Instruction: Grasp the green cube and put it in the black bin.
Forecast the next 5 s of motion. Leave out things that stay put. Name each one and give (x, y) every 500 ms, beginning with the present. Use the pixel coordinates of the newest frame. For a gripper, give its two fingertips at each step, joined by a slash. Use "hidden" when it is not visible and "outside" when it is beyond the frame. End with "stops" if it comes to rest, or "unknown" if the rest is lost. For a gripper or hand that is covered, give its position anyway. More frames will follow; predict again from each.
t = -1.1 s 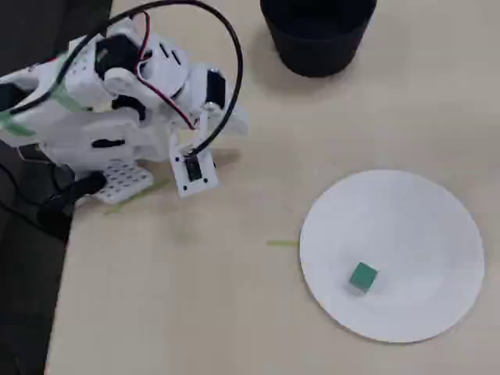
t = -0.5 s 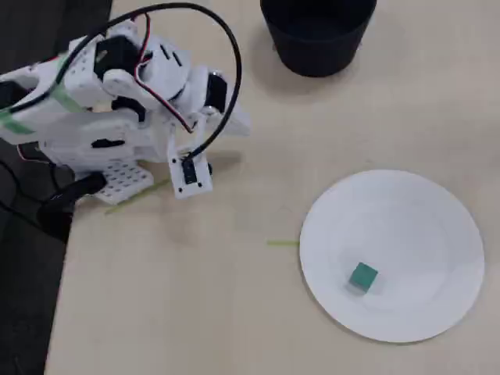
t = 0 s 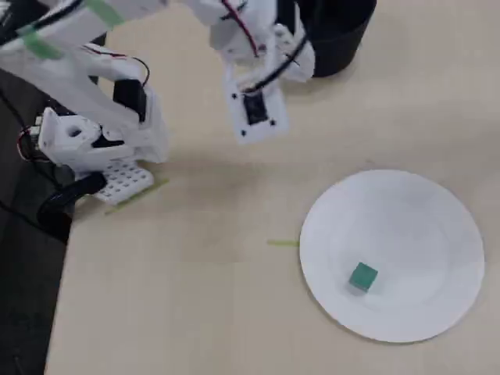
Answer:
white robot gripper: (307, 80)/(302, 79) (357, 135)/(351, 132) (362, 204)/(349, 198) (372, 251)/(349, 239) (382, 277)/(349, 259) (388, 291)/(350, 268) (380, 292)/(353, 273) (373, 287)/(354, 274) outside outside outside

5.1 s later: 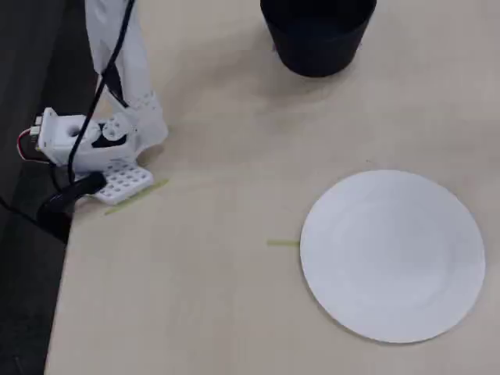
white robot gripper: outside outside outside outside outside (266, 100)/(262, 101) (258, 126)/(255, 125) (256, 132)/(253, 131) stops

